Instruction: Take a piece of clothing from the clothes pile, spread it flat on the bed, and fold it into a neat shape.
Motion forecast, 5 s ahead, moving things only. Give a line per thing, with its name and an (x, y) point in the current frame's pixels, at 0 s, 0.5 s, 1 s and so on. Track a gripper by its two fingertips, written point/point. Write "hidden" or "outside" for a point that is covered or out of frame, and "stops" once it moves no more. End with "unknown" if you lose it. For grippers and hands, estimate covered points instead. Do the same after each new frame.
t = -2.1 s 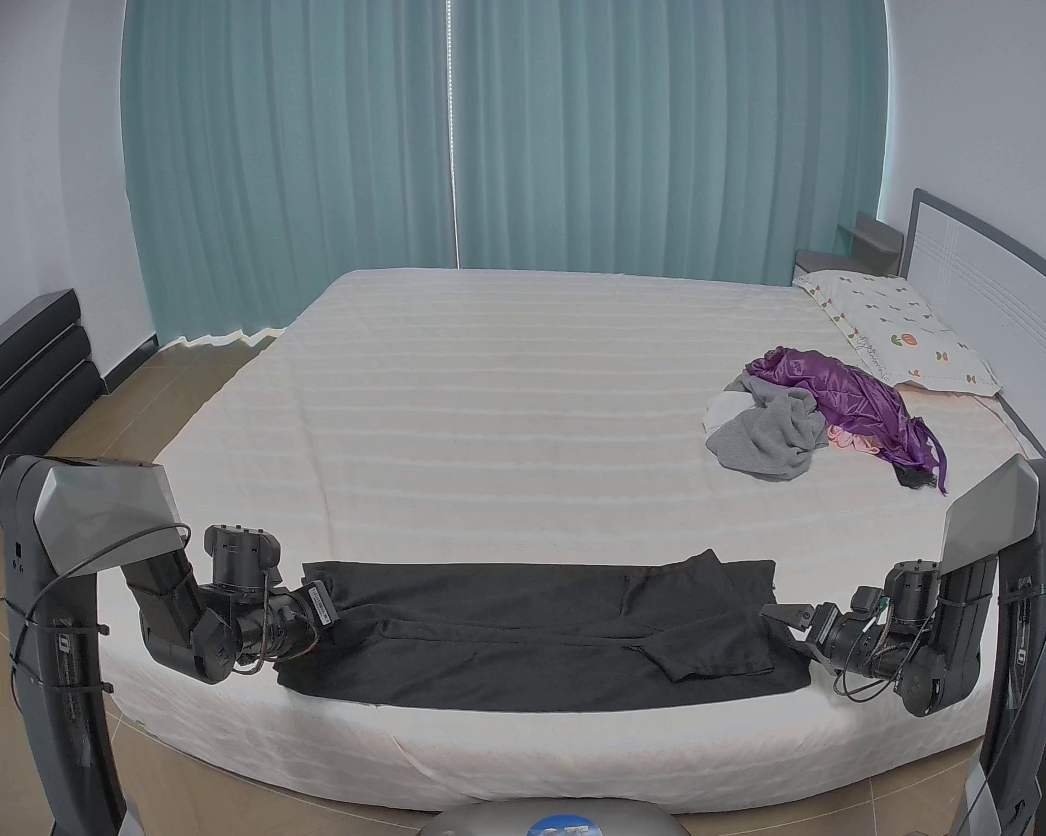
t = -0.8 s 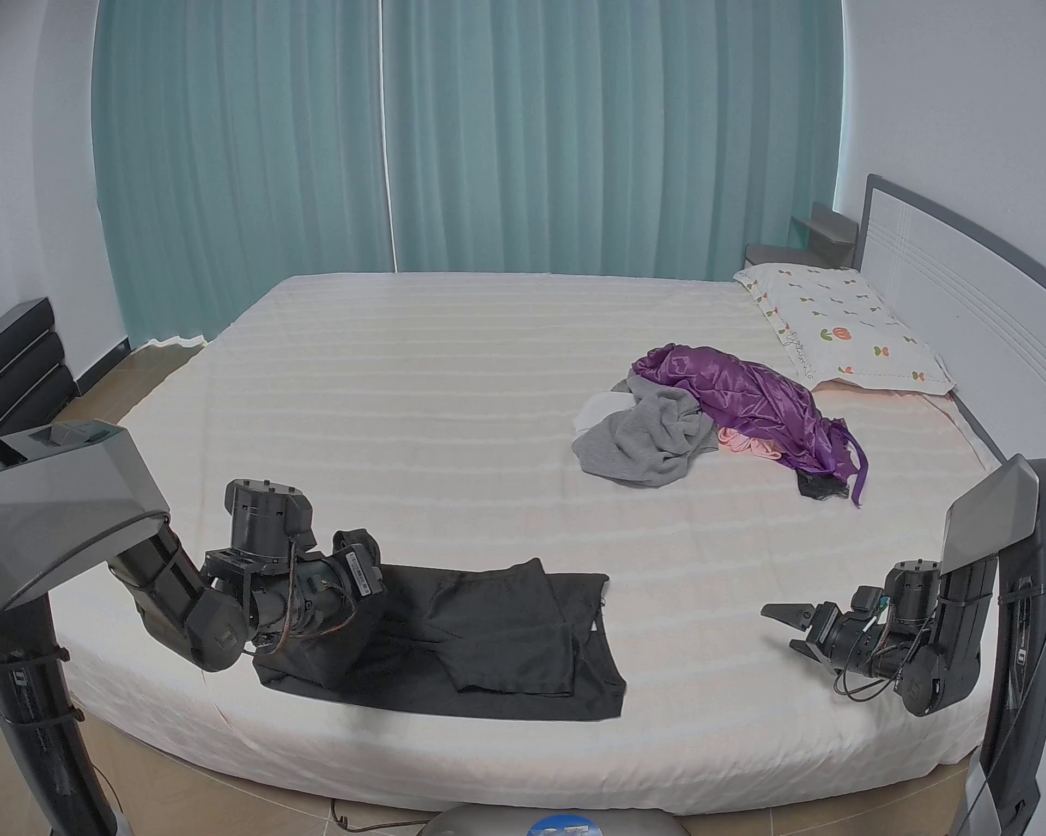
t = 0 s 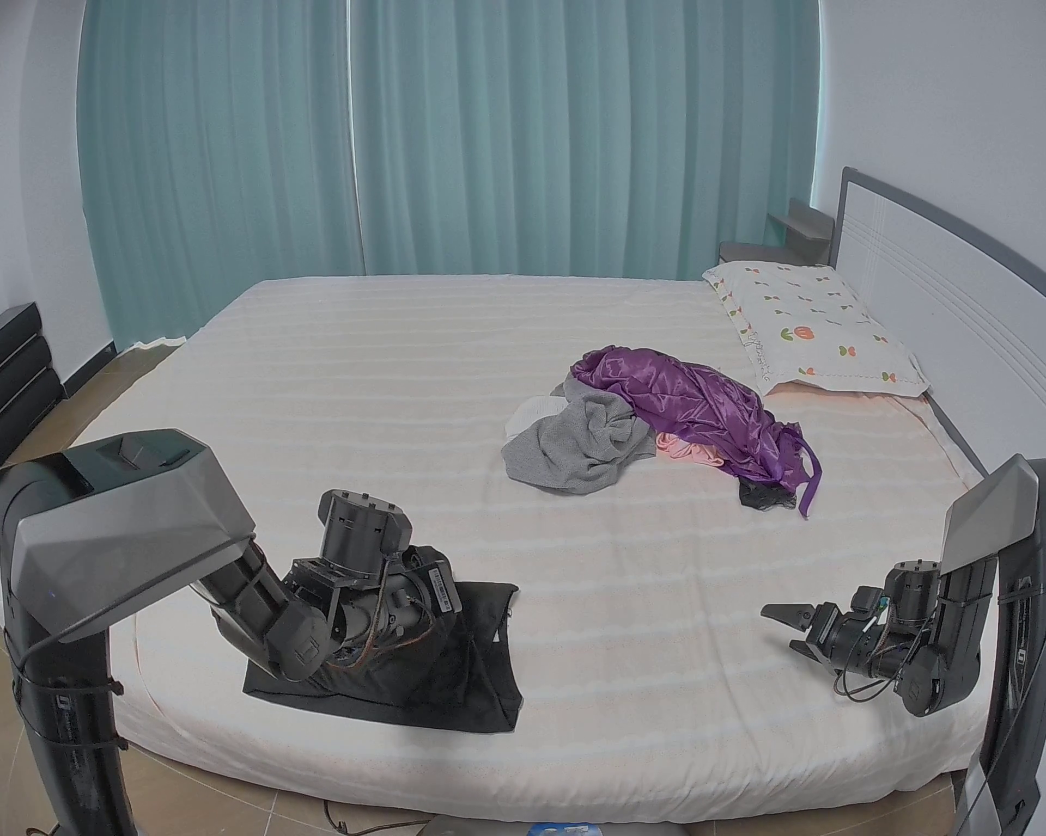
black trousers: (394, 650) (391, 651) (404, 651) (428, 652) (496, 653) (577, 651) (608, 661) stops
robot's left gripper: (443, 589)/(448, 588) (422, 620)/(492, 592) (368, 627)/(421, 579) (338, 634)/(382, 582) stops
robot's right gripper: (765, 611)/(793, 643) (765, 611)/(793, 644) (765, 611)/(793, 644) (765, 611)/(793, 644) (762, 605)/(792, 638) (693, 620)/(743, 641) (658, 652)/(720, 656) (705, 674)/(715, 673) (745, 689)/(749, 689) (721, 692)/(778, 690) (690, 586)/(738, 606)

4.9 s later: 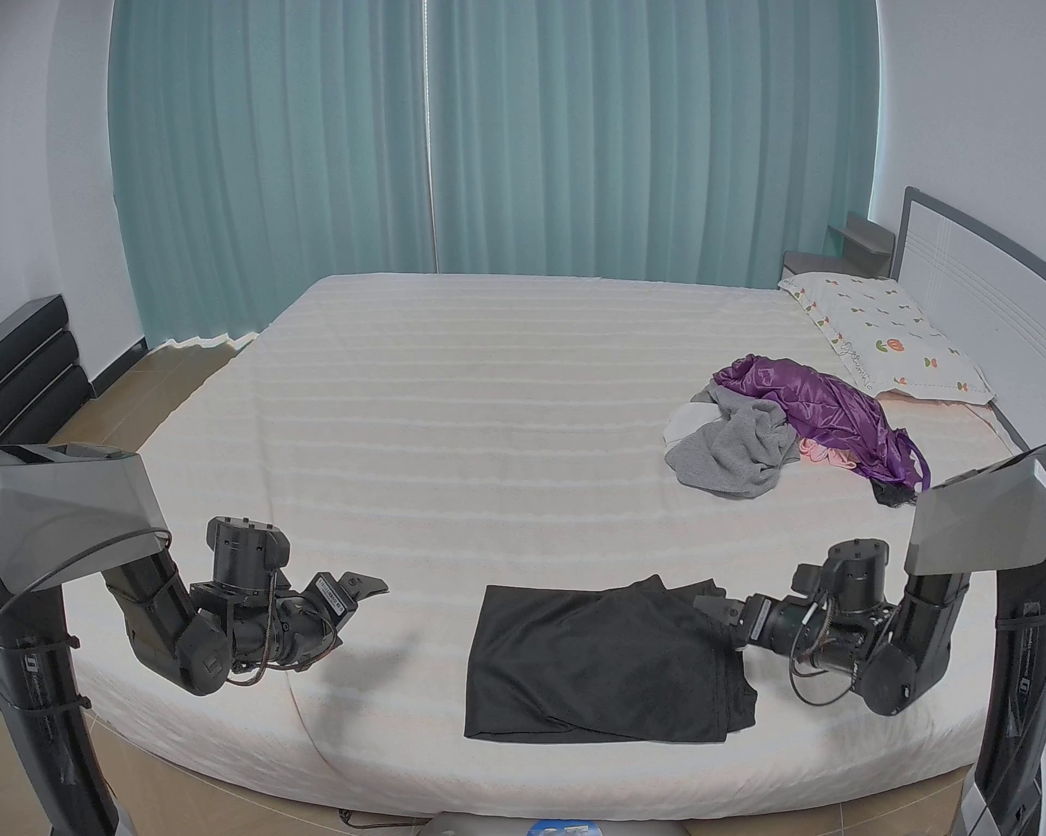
robot's right gripper: (700, 603)/(750, 619) (668, 569)/(713, 595) (700, 582)/(702, 584) (723, 570)/(725, 571) (718, 551)/(751, 590) (702, 628)/(740, 659) (699, 688)/(745, 700) (693, 696)/(739, 706) (731, 711)/(733, 711) (751, 712)/(754, 712) (746, 712)/(776, 708)

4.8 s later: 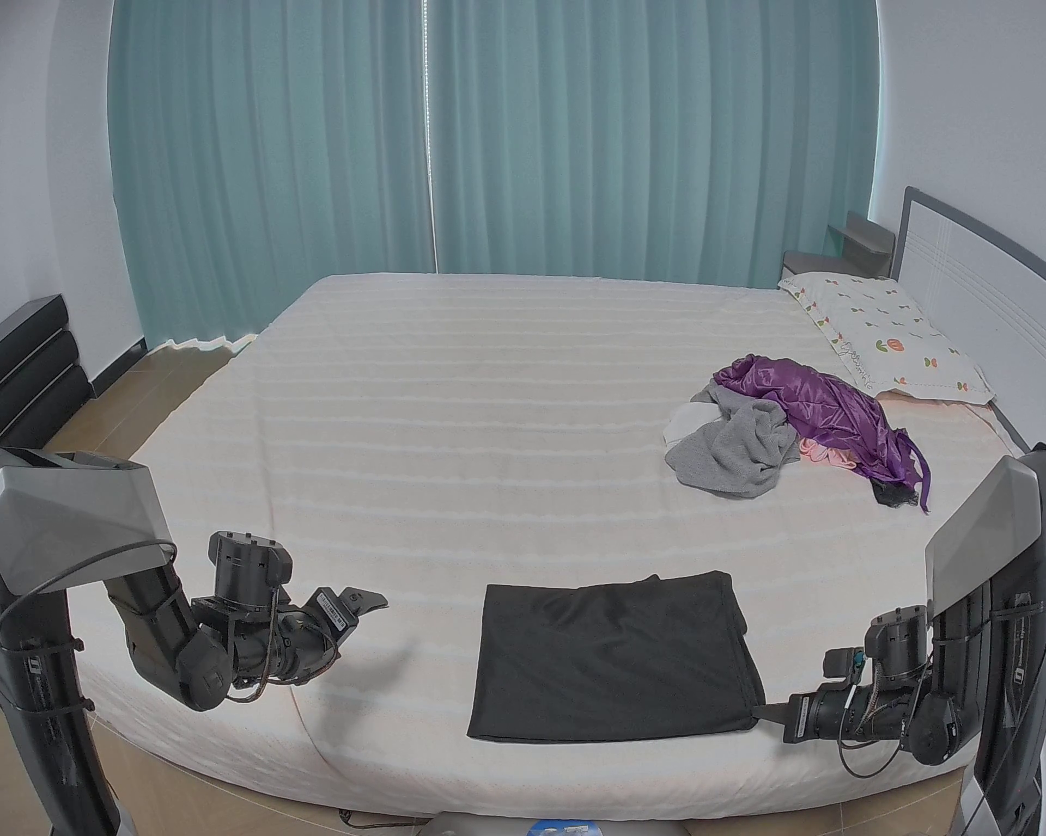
black trousers: (611, 660) (610, 660) (588, 661) (567, 664) (557, 673) stops
robot's left gripper: (338, 650)/(383, 600) (338, 650)/(383, 600) (337, 649)/(382, 598) (344, 650)/(390, 601) (380, 592)/(432, 550) (418, 597)/(477, 567) (440, 582)/(444, 580) (424, 579)/(427, 578) (412, 579)/(435, 564) (425, 596)/(480, 570) (434, 585)/(437, 583)
robot's right gripper: (757, 711)/(760, 711) (738, 701)/(787, 697) (744, 651)/(788, 662) (745, 615)/(781, 643) (738, 607)/(770, 641) (730, 616)/(762, 650) (717, 610)/(751, 643) (674, 573)/(712, 604) (658, 564)/(698, 594) stops

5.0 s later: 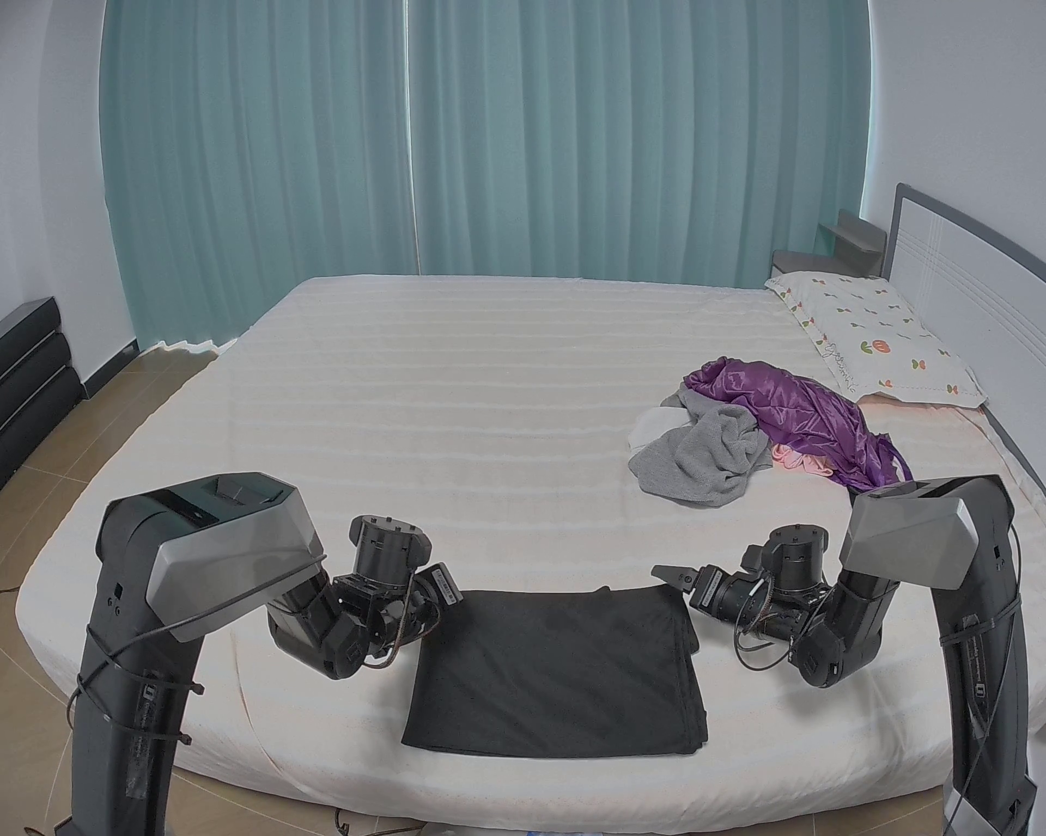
black trousers: (557, 673) (555, 671) (555, 671) (556, 671) (556, 670) (555, 660) (554, 647) stops
robot's left gripper: (434, 585)/(437, 583) (425, 584)/(429, 583) (428, 583)/(431, 581) (411, 593)/(457, 568) (389, 592)/(442, 551) (364, 626)/(413, 577) stops
robot's right gripper: (656, 570)/(698, 595) (642, 581)/(677, 598) (677, 584)/(680, 586) (666, 581)/(694, 596) (685, 613)/(727, 641) (679, 655)/(722, 682) (673, 658)/(717, 683) (654, 679)/(703, 695) (688, 704)/(695, 705) (701, 709)/(704, 709) (682, 700)/(732, 706)

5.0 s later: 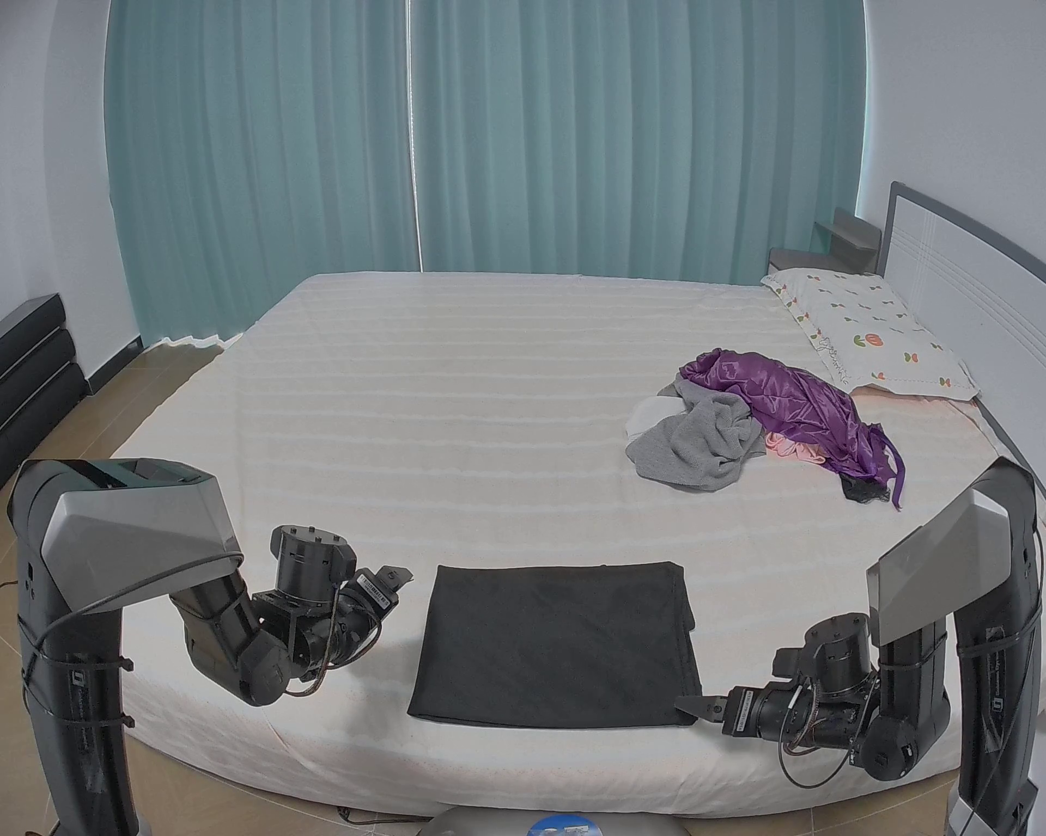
black trousers: (556, 647) (546, 649) (537, 652) (531, 653) stops
robot's left gripper: (361, 626)/(407, 574) (364, 625)/(409, 573) (367, 621)/(413, 569) (376, 629)/(434, 591) (386, 642)/(450, 616) (388, 647)/(454, 623) (417, 636)/(422, 635) (415, 637)/(420, 635) (412, 634)/(416, 632) (409, 629)/(414, 626) (391, 624)/(395, 620)
robot's right gripper: (682, 700)/(732, 706) (708, 620)/(747, 650) (715, 600)/(749, 636) (712, 604)/(746, 640) stops

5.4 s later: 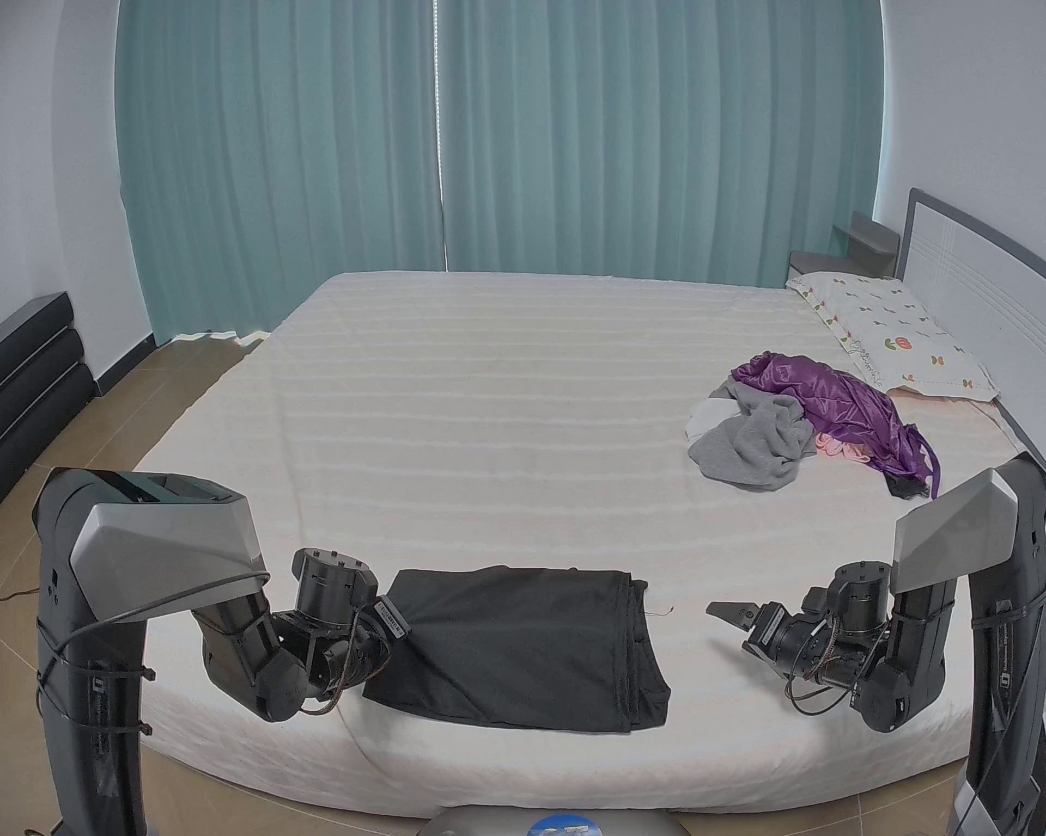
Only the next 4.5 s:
robot's left gripper: (383, 624)/(387, 621) (381, 624)/(385, 621) (381, 623)/(385, 620) (381, 628)/(385, 625) (354, 643)/(408, 601) (333, 616)/(377, 563) (298, 563)/(334, 501) (226, 465)/(265, 400) (99, 404)/(142, 337) (10, 439)/(55, 391)
robot's right gripper: (711, 608)/(746, 644) (711, 608)/(746, 644) (711, 608)/(746, 644) (711, 609)/(746, 644) (711, 609)/(746, 644) (711, 608)/(746, 643) (739, 568)/(773, 608) (829, 462)/(868, 494) (951, 480)/(984, 498) (957, 670)/(1000, 641)

